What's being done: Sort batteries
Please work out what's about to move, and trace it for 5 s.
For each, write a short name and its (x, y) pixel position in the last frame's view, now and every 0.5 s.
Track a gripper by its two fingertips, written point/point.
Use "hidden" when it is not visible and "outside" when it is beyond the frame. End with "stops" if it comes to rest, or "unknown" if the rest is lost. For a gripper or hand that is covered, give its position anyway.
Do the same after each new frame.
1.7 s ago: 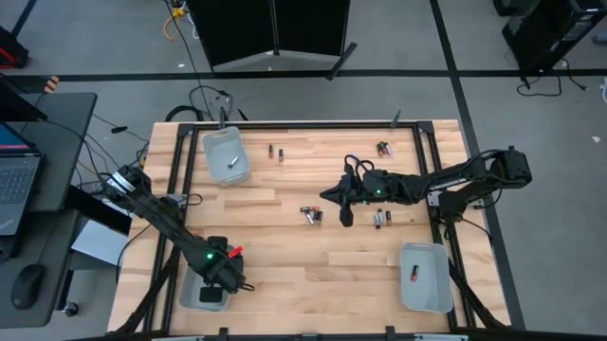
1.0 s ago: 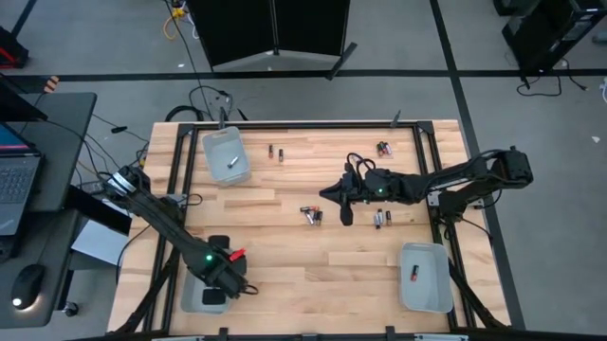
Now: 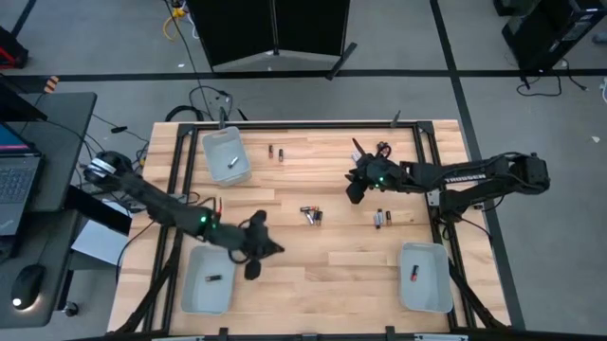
silver battery: (377, 222) (377, 222) (377, 222) hidden hidden hidden hidden hidden (314, 188) stops
robot's left gripper: (285, 248)/(285, 248) (295, 211)/(295, 212) (293, 198)/(293, 198) (293, 201)/(293, 201) (293, 200)/(293, 201) (293, 199)/(293, 200) (293, 199)/(293, 199) (297, 195)/(297, 195) (299, 185)/(299, 188) (309, 182)/(308, 188) (314, 184)/(314, 188)
robot's right gripper: (346, 175)/(350, 171) (357, 167)/(364, 162) (347, 180)/(353, 173) (367, 216)/(370, 204) (381, 232)/(381, 212) (380, 233)/(377, 212) (376, 229)/(375, 216) (335, 202)/(335, 188) (313, 194)/(314, 179) stops

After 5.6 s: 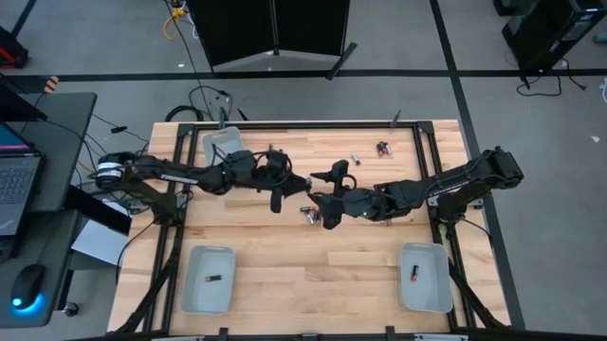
silver battery: (309, 185) (283, 170) hidden hidden hidden hidden (226, 160) (226, 160) (226, 160) hidden hidden
robot's left gripper: (310, 183)/(310, 185) (281, 170)/(282, 172) (234, 156)/(236, 158) (225, 156)/(227, 157) (224, 158)/(226, 159) (223, 157)/(228, 161) (240, 143)/(245, 148) (272, 148)/(275, 155) (272, 160)/(273, 169) stops
robot's right gripper: (310, 194)/(312, 173) (317, 192)/(318, 177) (321, 192)/(321, 190) (324, 192)/(324, 192) (324, 193)/(324, 192) (324, 193)/(324, 192) (321, 195)/(322, 194) (327, 195)/(327, 195) (340, 176)/(342, 174) (356, 161)/(363, 157) (353, 165)/(361, 160)

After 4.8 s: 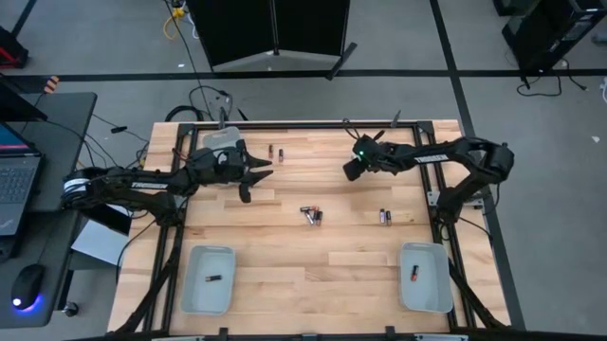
silver battery: (356, 159) (342, 161) (308, 166) (307, 172) (306, 177) (301, 175) (292, 164) hidden hidden hidden hidden
robot's left gripper: (273, 163)/(274, 172) (273, 164)/(274, 172) (272, 160)/(273, 167) (291, 171)/(290, 181) (311, 176)/(308, 188) (309, 176)/(309, 179) (286, 156)/(286, 159) (238, 149)/(240, 152) (231, 157)/(233, 159) (231, 148)/(236, 154) (248, 137)/(254, 144)
robot's right gripper: (354, 163)/(363, 159) (353, 165)/(355, 164) (309, 170)/(310, 168) (303, 181)/(304, 178) (303, 181)/(304, 178) (303, 181)/(304, 175) (306, 178)/(313, 163) (308, 181)/(315, 167) (309, 179)/(315, 166) (309, 181)/(314, 168) (318, 210)/(322, 196)

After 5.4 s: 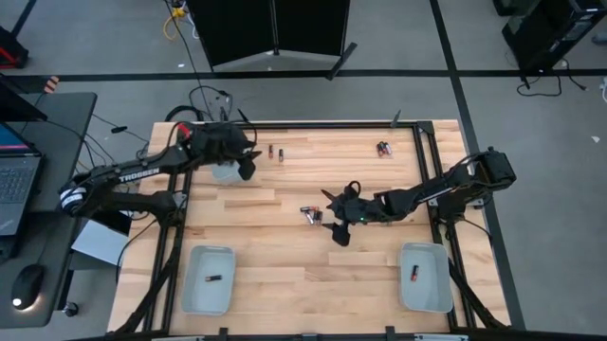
black and copper battery: (319, 218) (319, 218) (319, 218) (318, 218) (318, 216) (316, 207) (312, 198) (309, 190) (307, 186) (302, 186) (283, 193)
robot's left gripper: (256, 145)/(261, 153) (260, 144)/(265, 152) (260, 146)/(265, 154) (261, 146)/(265, 155) (264, 151)/(268, 159) (273, 168)/(274, 174) (287, 177)/(287, 182) (307, 184)/(307, 191) (312, 184)/(311, 188) (307, 184)/(307, 186) (273, 203)/(273, 206)
robot's right gripper: (322, 225)/(327, 207) (320, 225)/(325, 206) (317, 230)/(321, 211) (317, 227)/(321, 212) (319, 228)/(322, 215) (313, 212)/(315, 197) (304, 193)/(308, 178) (304, 193)/(308, 178) (304, 193)/(308, 178) (307, 189)/(313, 172) (310, 190)/(313, 180)

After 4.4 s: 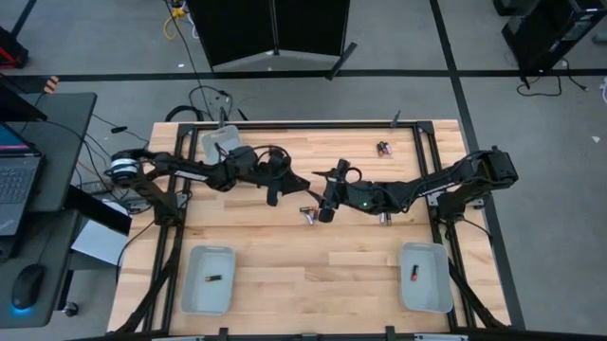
black and copper battery: (307, 185) (283, 193) hidden hidden hidden hidden hidden hidden (218, 253) stops
robot's left gripper: (310, 184)/(309, 186) (284, 195)/(283, 198) (234, 243)/(233, 246) (216, 263)/(217, 266) (212, 260)/(213, 263) (211, 259)/(212, 266) (214, 258)/(215, 264) (241, 253)/(241, 254) (279, 221)/(279, 221) (281, 200)/(281, 200) (281, 197)/(281, 198)
robot's right gripper: (307, 189)/(313, 172) (310, 191)/(313, 179) (310, 187)/(312, 183) (312, 184)/(313, 182) (312, 184)/(312, 182) (312, 184)/(312, 182) (312, 184)/(312, 181) (311, 184)/(312, 181) (310, 188)/(311, 187) (325, 198)/(326, 195) (363, 221)/(366, 209)

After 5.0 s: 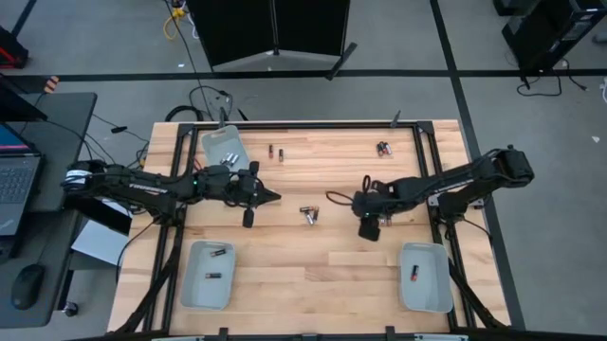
robot's right gripper: (363, 221)/(366, 209) (368, 225)/(373, 206) (356, 182)/(367, 169) (376, 146)/(386, 142) (382, 148)/(383, 148) (380, 148)/(384, 146) (381, 147)/(384, 146) (380, 147)/(384, 145) (382, 149)/(385, 148) (380, 151)/(383, 150) (380, 154)/(382, 153)

